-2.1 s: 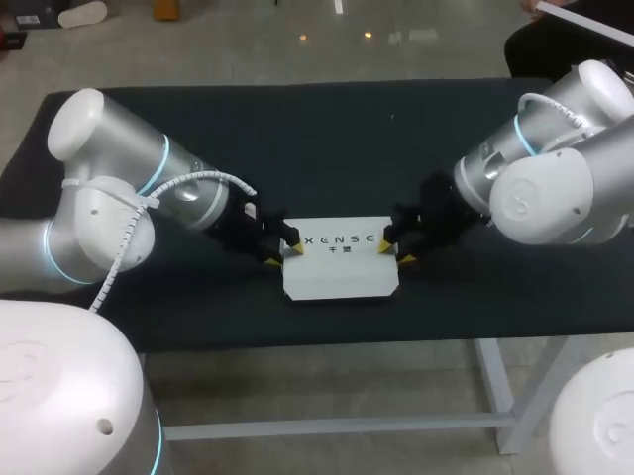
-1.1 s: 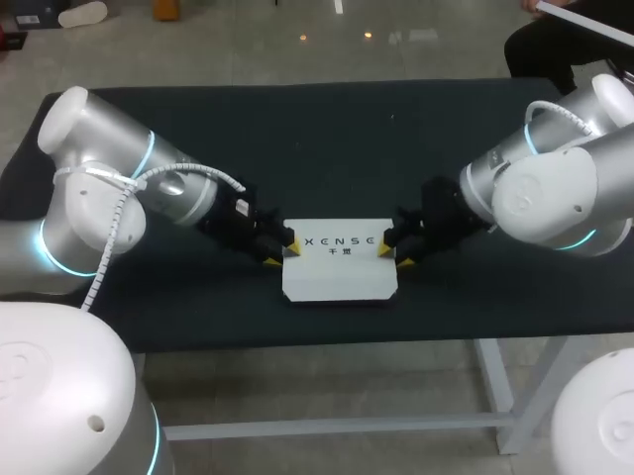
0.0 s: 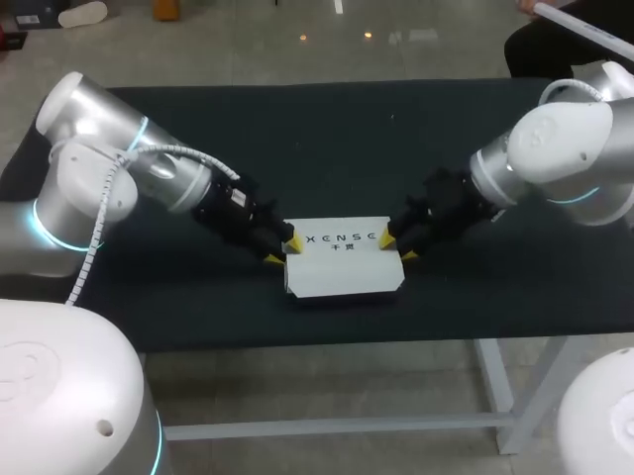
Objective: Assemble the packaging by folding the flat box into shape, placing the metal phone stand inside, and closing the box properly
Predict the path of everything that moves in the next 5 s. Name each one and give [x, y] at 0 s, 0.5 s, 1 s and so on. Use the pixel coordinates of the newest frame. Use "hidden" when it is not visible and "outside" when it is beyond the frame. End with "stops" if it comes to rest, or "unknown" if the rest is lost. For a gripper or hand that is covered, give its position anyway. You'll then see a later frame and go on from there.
white cardboard box: [342, 257] [341, 254] [340, 251] [339, 249] [339, 247] stops
robot's left gripper: [288, 250] [286, 248] [285, 244] [284, 240] [282, 239] stops
robot's right gripper: [395, 248] [394, 243] [394, 239] [393, 237] [392, 236] stops

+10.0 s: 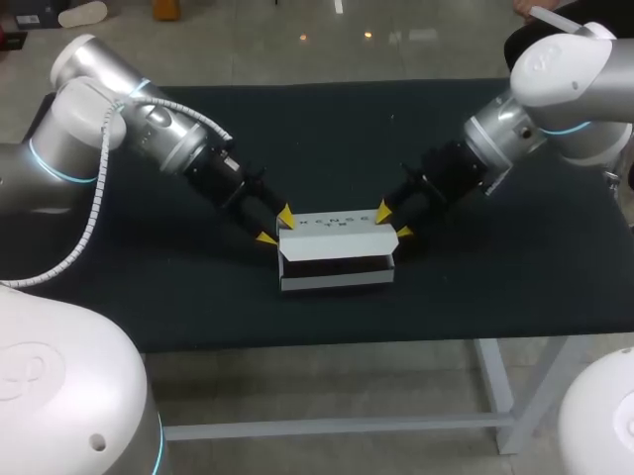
robot's right gripper: [391, 226] [390, 224] [390, 223] [390, 223] [390, 221] [388, 219] [388, 218] [387, 214] stops

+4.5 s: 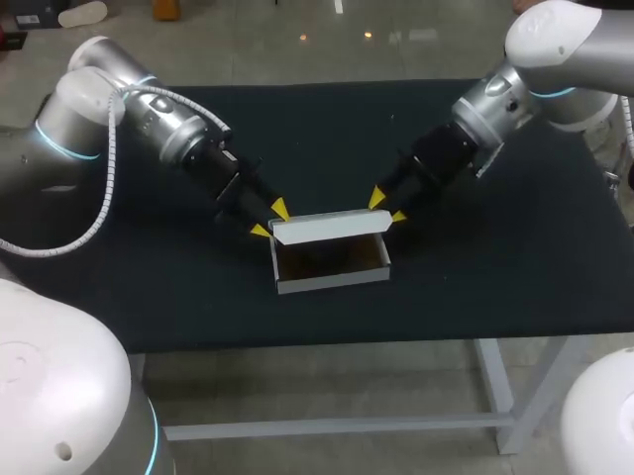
robot's right gripper: [384, 213] [383, 213] [382, 212] [381, 211] [381, 209] [381, 209] [380, 212] [379, 219] [378, 224] stops

